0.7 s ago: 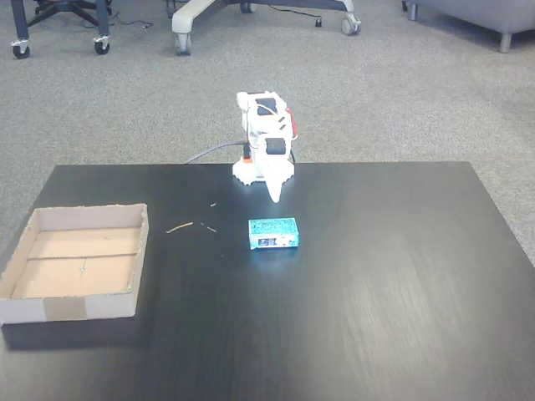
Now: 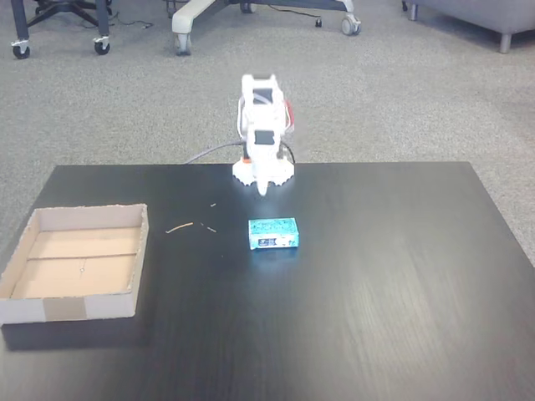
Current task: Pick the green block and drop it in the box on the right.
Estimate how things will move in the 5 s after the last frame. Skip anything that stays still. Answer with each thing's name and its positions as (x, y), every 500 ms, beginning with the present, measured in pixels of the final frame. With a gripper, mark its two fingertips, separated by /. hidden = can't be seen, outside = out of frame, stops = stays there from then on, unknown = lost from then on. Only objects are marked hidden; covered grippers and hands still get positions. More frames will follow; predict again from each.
teal-green tissue pack block: (273, 233) (220, 203) (166, 172) (113, 142) (68, 235) (65, 246) (62, 257) (61, 261) stops
white robot gripper: (262, 195)/(262, 192) (205, 173)/(211, 175) (147, 152)/(160, 158) (89, 131)/(110, 140) (47, 230)/(69, 231) (138, 218)/(150, 218) (229, 207)/(232, 205) (273, 202)/(272, 200) stops

